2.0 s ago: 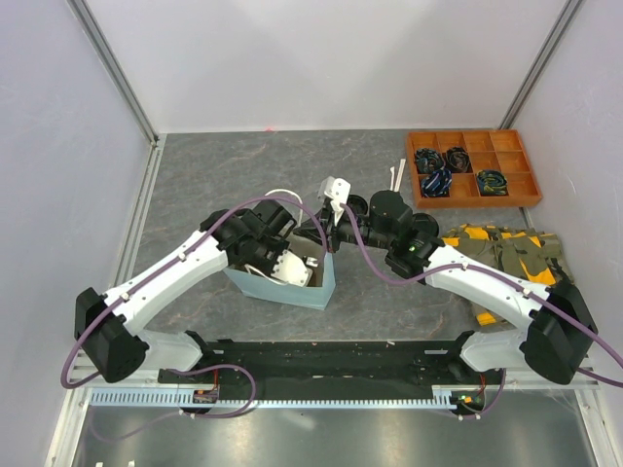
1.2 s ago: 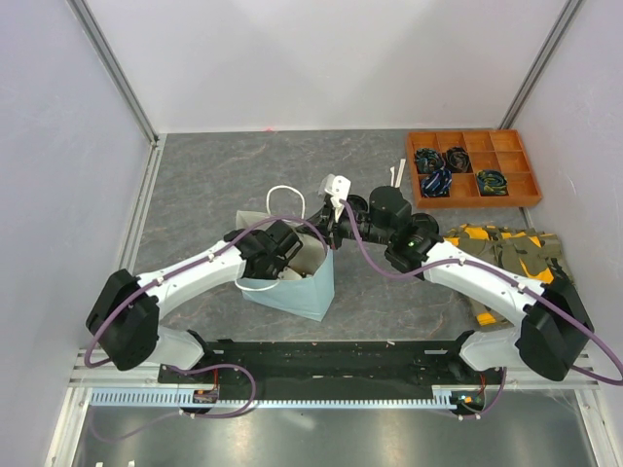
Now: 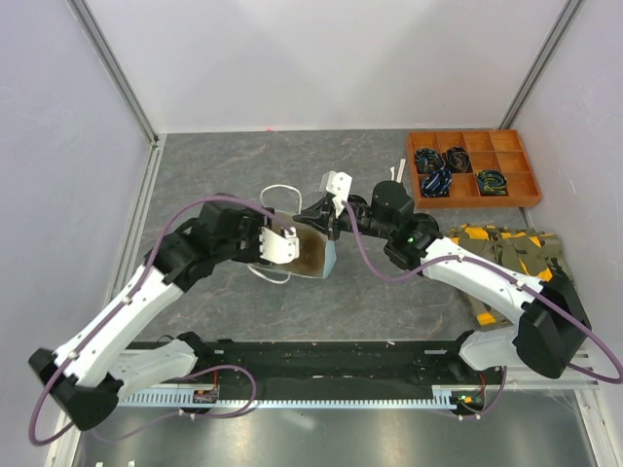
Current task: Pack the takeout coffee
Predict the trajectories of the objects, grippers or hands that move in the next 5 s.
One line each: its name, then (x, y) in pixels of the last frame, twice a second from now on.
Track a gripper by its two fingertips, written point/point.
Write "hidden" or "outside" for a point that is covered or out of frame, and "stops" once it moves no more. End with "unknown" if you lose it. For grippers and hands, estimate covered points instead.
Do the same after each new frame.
robot's left gripper: (258, 212)/(259, 240) (258, 226)/(259, 243) (254, 241)/(251, 253) (241, 244)/(237, 254) (242, 241)/(239, 251) (245, 241)/(242, 251) (252, 244)/(250, 254) (256, 233)/(253, 247) (262, 215)/(260, 235) (256, 192)/(260, 218) (216, 156)/(242, 183)

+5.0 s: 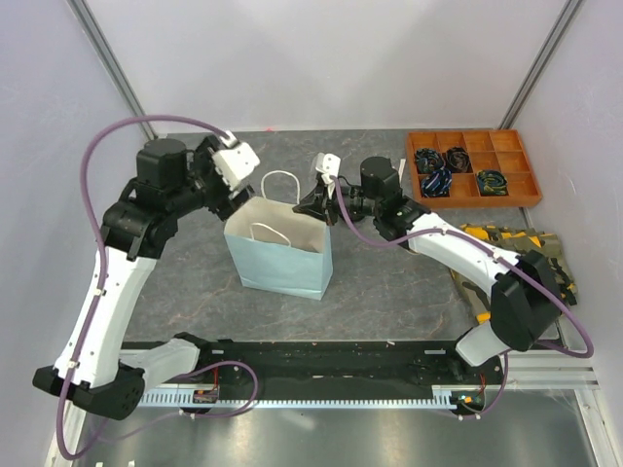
light blue paper bag: (279, 248) (283, 266) (286, 284) (285, 279) (285, 275) stops
brown cardboard cup carrier: hidden (288, 276) (290, 288) stops
robot's left gripper: (224, 162)/(246, 191) (185, 158)/(221, 168) (196, 178)/(229, 185) (204, 188)/(236, 194) (207, 189)/(237, 196) (209, 190)/(239, 197) (212, 184)/(242, 191) (216, 175)/(245, 180) stops
robot's right gripper: (294, 208)/(294, 208) (294, 234)/(294, 234) (295, 251)/(295, 251) (298, 258)/(298, 258) (292, 242)/(292, 241) (292, 243)/(297, 210) (326, 194)/(346, 160) (410, 205)/(441, 191) (412, 232)/(440, 220) (410, 233)/(439, 223) (409, 232)/(435, 223)

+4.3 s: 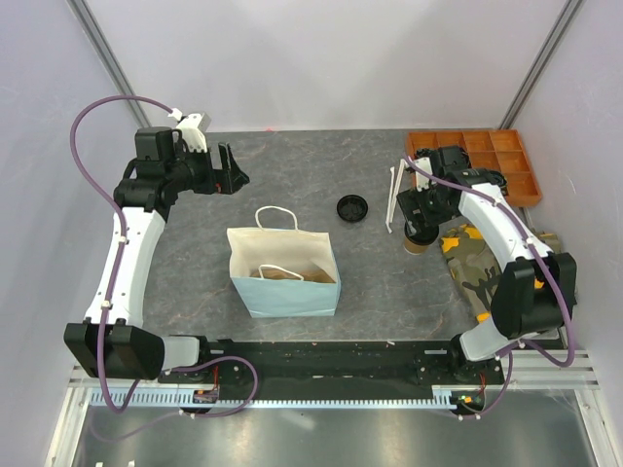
brown coffee cup with black lid: (421, 233) (421, 234) (421, 235) (422, 236) (422, 237) (421, 237) (421, 237) (421, 237) (407, 197) (379, 181) (351, 201)
robot's left gripper: (219, 176)/(247, 178) (219, 177)/(248, 178) (220, 177)/(248, 179) (220, 179)/(248, 180) (222, 180)/(250, 181) (222, 180)/(250, 181) (223, 180)/(251, 182) (223, 180)/(251, 182) (224, 185)/(251, 186) (229, 192)/(254, 195) (229, 195)/(243, 203)
robot's right gripper: (411, 232)/(439, 221) (409, 233)/(437, 223) (410, 232)/(436, 224) (411, 231)/(434, 222) (411, 232)/(438, 222) (411, 237)/(438, 228) (412, 236)/(436, 228) (413, 236)/(437, 228) (411, 214)/(434, 204) (383, 182)/(402, 160) (363, 212)/(375, 183)

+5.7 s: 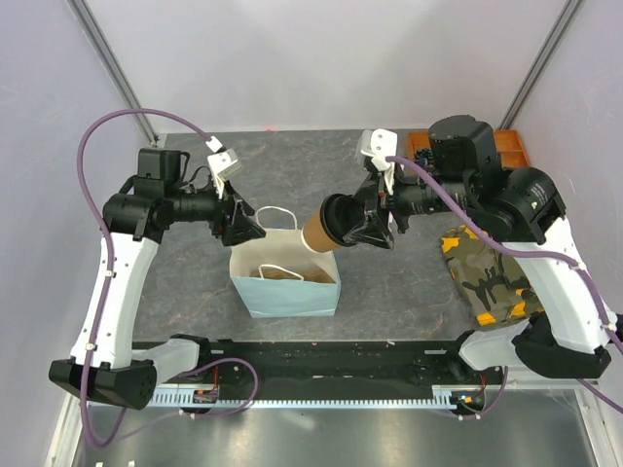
light blue paper bag: (284, 271) (284, 271) (287, 270) (289, 269) (289, 269) (288, 270) (288, 270) (289, 270) (300, 275) stops
brown coffee cup with black lid: (330, 224) (310, 223) (296, 230) (288, 236) (287, 241) (287, 246) (287, 249) (287, 252) (288, 246) stops
robot's left gripper: (255, 212)/(266, 232) (263, 210)/(269, 218) (270, 213)/(270, 213) (273, 215)/(273, 215) (274, 218)/(274, 218) (276, 223)/(276, 223) (277, 231)/(277, 231) (277, 229)/(277, 229) (275, 223)/(275, 223) stops
robot's right gripper: (345, 234)/(351, 200) (323, 235)/(327, 200) (307, 242)/(307, 206) (299, 248)/(298, 215) (297, 254)/(297, 222) (296, 258)/(296, 227) (295, 262)/(293, 232) (294, 269)/(289, 240) (293, 256)/(291, 225) (301, 245)/(301, 211) (293, 250)/(292, 218)

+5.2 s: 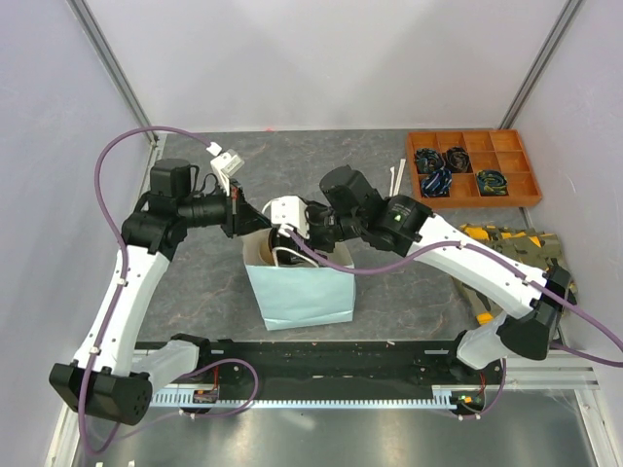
light blue paper bag: (299, 275) (293, 266) (293, 256) (291, 254) (292, 253) (292, 252) stops
brown coffee cup with black lid: (282, 246) (287, 244) (291, 229) (299, 213) (315, 191) (362, 190) (382, 217) (377, 237) (373, 234) (370, 231) (368, 229)
robot's right gripper: (293, 257)/(292, 225) (297, 257)/(299, 227) (294, 240)/(300, 209) (306, 233)/(313, 199) (317, 200)/(332, 167) (361, 177)/(385, 151) (379, 228)/(400, 212) (371, 237)/(390, 223) (369, 235)/(388, 221) (366, 234)/(387, 219) (363, 233)/(386, 218)

